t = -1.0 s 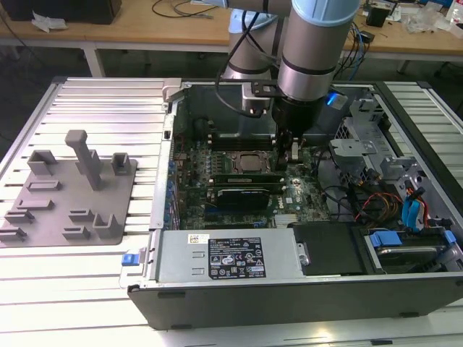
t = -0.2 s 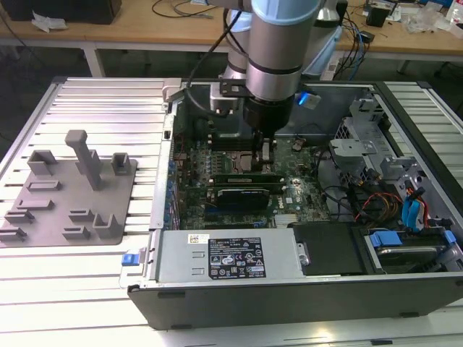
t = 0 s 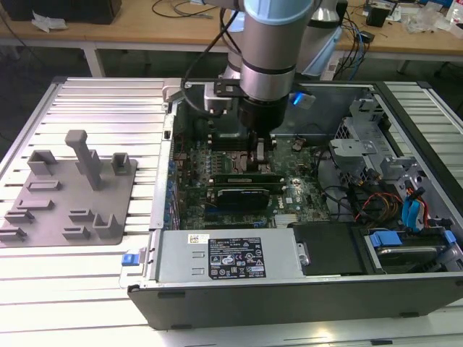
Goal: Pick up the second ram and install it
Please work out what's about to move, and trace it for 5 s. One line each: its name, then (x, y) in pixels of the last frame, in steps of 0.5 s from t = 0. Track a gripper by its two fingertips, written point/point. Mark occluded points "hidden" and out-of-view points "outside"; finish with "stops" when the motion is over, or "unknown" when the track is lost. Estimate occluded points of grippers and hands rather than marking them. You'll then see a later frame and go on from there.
gripper: (250, 178)/(250, 178) (241, 178)/(241, 178) (235, 178)/(235, 178) (233, 179)/(233, 179) stops

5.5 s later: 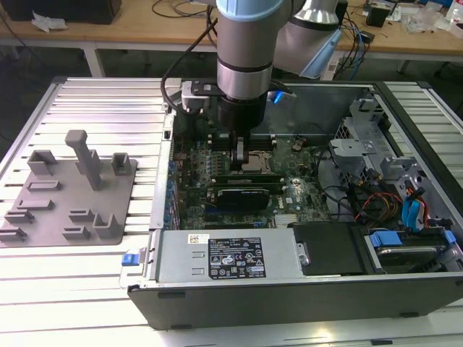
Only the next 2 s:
gripper: (234, 177)/(234, 177) (234, 175)/(234, 175) (241, 175)/(241, 175) (253, 175)/(253, 175) (253, 175)/(253, 175)

